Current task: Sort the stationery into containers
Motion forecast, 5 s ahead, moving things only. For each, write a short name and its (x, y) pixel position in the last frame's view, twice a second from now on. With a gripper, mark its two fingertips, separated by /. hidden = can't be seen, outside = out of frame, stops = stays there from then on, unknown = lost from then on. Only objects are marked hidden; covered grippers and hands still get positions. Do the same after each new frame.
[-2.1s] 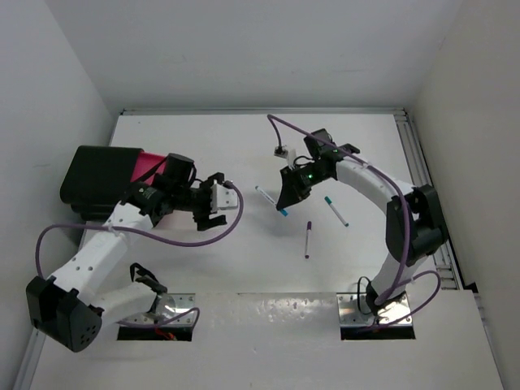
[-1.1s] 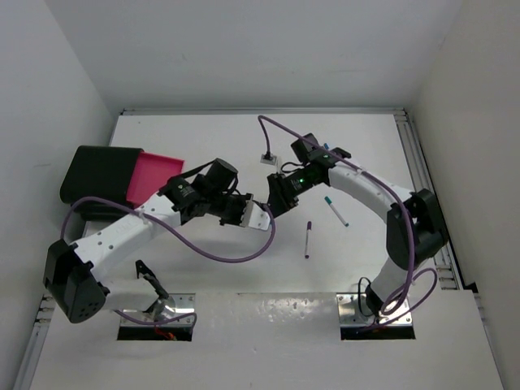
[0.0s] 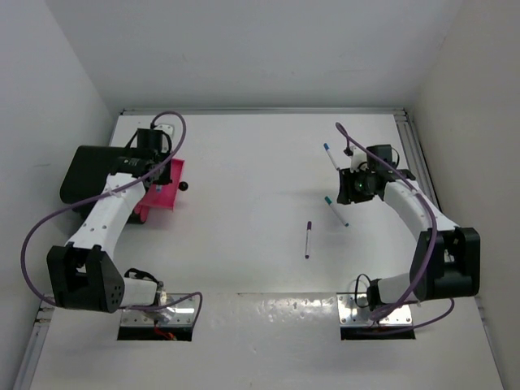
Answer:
light blue capped marker: (161, 175) (175, 187) (175, 187) (175, 187) hidden hidden hidden hidden (175, 187) stops
teal capped marker: (336, 211) (336, 211) (336, 211) (328, 205) (287, 179) (262, 180) (224, 179) (185, 177) (165, 182) (171, 188) (171, 188)
left gripper: (162, 182)/(165, 182) (153, 178)/(172, 179) (159, 171)/(180, 171) (209, 180)/(224, 170) (247, 174)/(258, 169) (258, 170)/(263, 167) (221, 168)/(225, 167) (183, 167)/(188, 166) (159, 166)/(167, 166) (148, 158)/(168, 159) (153, 154)/(172, 155)
right gripper: (338, 202)/(356, 202) (343, 211)/(360, 208) (334, 218)/(345, 215) (327, 210)/(331, 211) (287, 185)/(290, 187) (267, 187)/(270, 190) (284, 198)/(293, 201) (302, 210)/(317, 212) (311, 221)/(329, 223) (305, 237)/(320, 237) (296, 232)/(301, 232)

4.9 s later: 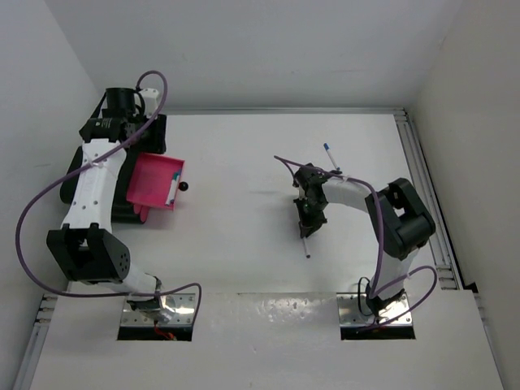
purple capped marker: (305, 240) (277, 211) (247, 183) (204, 168) (165, 157) (167, 178) (167, 187) stops
dark blue capped marker: (331, 157) hidden hidden hidden (331, 157) (331, 157) (325, 157) (314, 157) (288, 175) (239, 223) (203, 257)
left gripper: (144, 152)/(164, 154) (194, 161)/(207, 160) (237, 168)/(242, 164) (198, 154)/(203, 151) (162, 144)/(169, 142) (153, 155)/(167, 157) (156, 163)/(173, 162) (169, 167)/(185, 158) (178, 166)/(195, 153) (182, 157)/(199, 144) (141, 151)/(155, 137)
right gripper: (301, 237)/(306, 237) (273, 207)/(277, 209) (249, 178)/(254, 181) (276, 159)/(290, 162) (302, 144)/(323, 146) (319, 157)/(337, 156) (322, 163)/(335, 161) (314, 163)/(322, 164) (297, 173)/(303, 174) (265, 200)/(276, 200) (239, 245)/(249, 237)

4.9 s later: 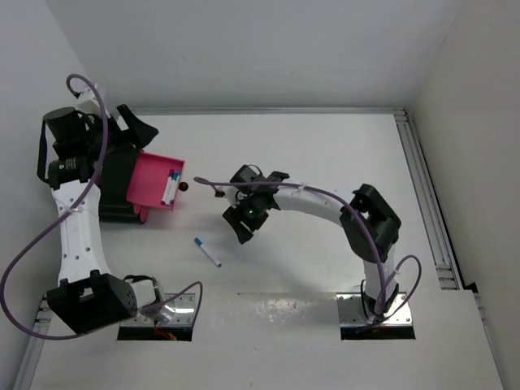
dark blue capped marker: (208, 253) (180, 274) (173, 279) (173, 280) (173, 280) (173, 280) hidden hidden hidden (236, 240) (248, 223)
left gripper: (144, 146)/(158, 132) (127, 171)/(143, 159) (105, 186)/(119, 173) (92, 181)/(106, 167) (88, 176)/(102, 162) (85, 173)/(98, 160) (79, 168)/(92, 155) (73, 165)/(86, 151) (73, 164)/(86, 149) (89, 165)/(104, 149) (128, 169)/(147, 156)
right gripper: (242, 243)/(253, 235) (224, 254)/(235, 244) (203, 262)/(214, 254) (183, 277)/(194, 270) (176, 284)/(187, 278) (174, 287)/(184, 280) (179, 287)/(186, 284) (192, 287)/(198, 285) (217, 276)/(222, 274) (239, 253)/(244, 251) (249, 229)/(254, 228)

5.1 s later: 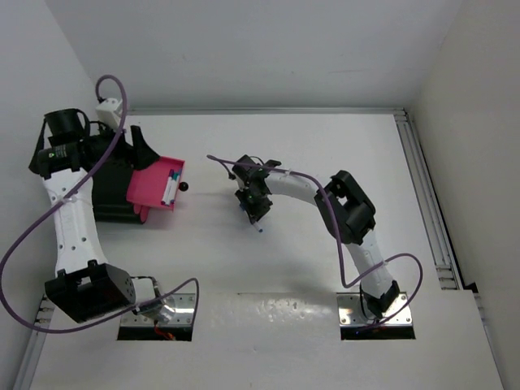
dark blue capped marker: (252, 219) (266, 216) (271, 212) (255, 204) (250, 212) (246, 218) (246, 218) (248, 216) (255, 203) (241, 167) (219, 168)
left gripper: (140, 170)/(160, 158) (184, 192)/(203, 183) (221, 204)/(237, 198) (239, 191)/(246, 188) (227, 179)/(240, 172) (201, 163)/(219, 150) (175, 154)/(192, 137) (172, 160)/(190, 146) (186, 173)/(204, 164) (218, 171)/(232, 164) (218, 157)/(225, 153)
right gripper: (252, 223)/(257, 221) (266, 222)/(270, 220) (271, 218)/(275, 217) (255, 208)/(259, 209) (260, 218)/(270, 213) (259, 225)/(272, 216) (249, 224)/(258, 217) (250, 221)/(255, 219) (256, 208)/(260, 207) (240, 173)/(243, 175) (232, 177)/(239, 178)

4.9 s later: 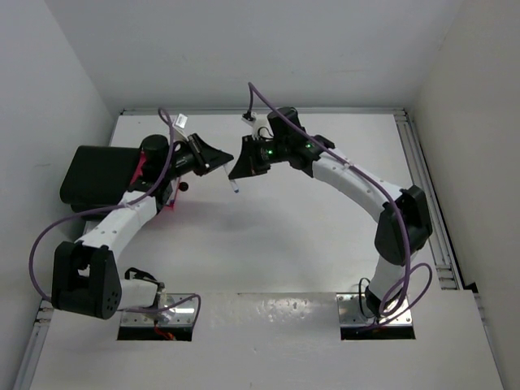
light blue capped marker: (175, 187) (175, 187) (175, 187) (175, 187) (175, 187) (175, 187) (175, 187) (170, 186) (160, 184) stops
teal capped marker: (171, 188) (171, 188) (171, 188) (171, 188) (171, 188) (171, 188) (171, 188) (167, 187) (157, 184) stops
purple capped marker: hidden (167, 187) (167, 187) (167, 187) (167, 187) (167, 187) (167, 187) (163, 186) (154, 183) stops
dark blue capped marker: (229, 172) (176, 149) (156, 180) (160, 182) (163, 184) (163, 184) (163, 184) (159, 183) (150, 180) stops
pink drawer with black knob: (156, 181) (156, 181) (156, 181) (156, 181) (156, 181) (156, 181) (156, 181) (152, 180) (145, 179) stops
left gripper: (228, 161)/(234, 157) (174, 139)/(183, 134) (149, 164)/(155, 164) (133, 152)/(139, 150) (108, 148)/(114, 145) (99, 161)/(106, 158) (99, 171)/(105, 169) (99, 178)/(105, 176) (100, 177)/(106, 176) (102, 172)/(108, 169) (113, 162)/(120, 158)
right gripper: (228, 177)/(232, 179) (250, 174)/(270, 172) (248, 176)/(267, 174) (239, 170)/(250, 170) (219, 167)/(224, 168) (200, 178)/(205, 180) (186, 189)/(190, 191) (173, 192)/(176, 194) (160, 185)/(165, 188) (149, 187)/(159, 192) (163, 174)/(181, 181)

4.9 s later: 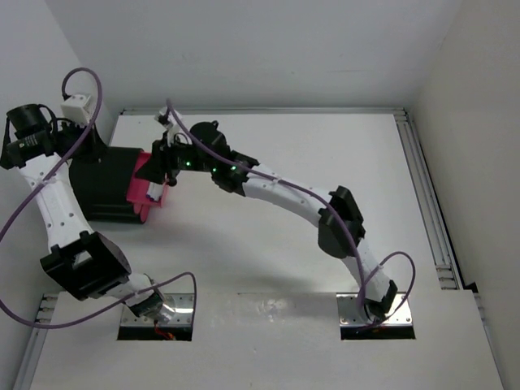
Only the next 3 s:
pink drawer with black knob: (145, 179) (145, 179) (145, 179) (142, 177) (125, 175) (120, 175) (120, 175)
left gripper: (100, 158)/(107, 153) (153, 175)/(159, 172) (182, 178)/(187, 176) (176, 170)/(181, 169) (157, 168)/(162, 168) (177, 157)/(190, 140) (199, 149)/(218, 116)
right gripper: (135, 175)/(154, 181) (247, 173)/(261, 179) (308, 175)/(319, 182) (310, 178)/(321, 183) (310, 178)/(321, 184) (309, 175)/(326, 179) (308, 173)/(331, 175)

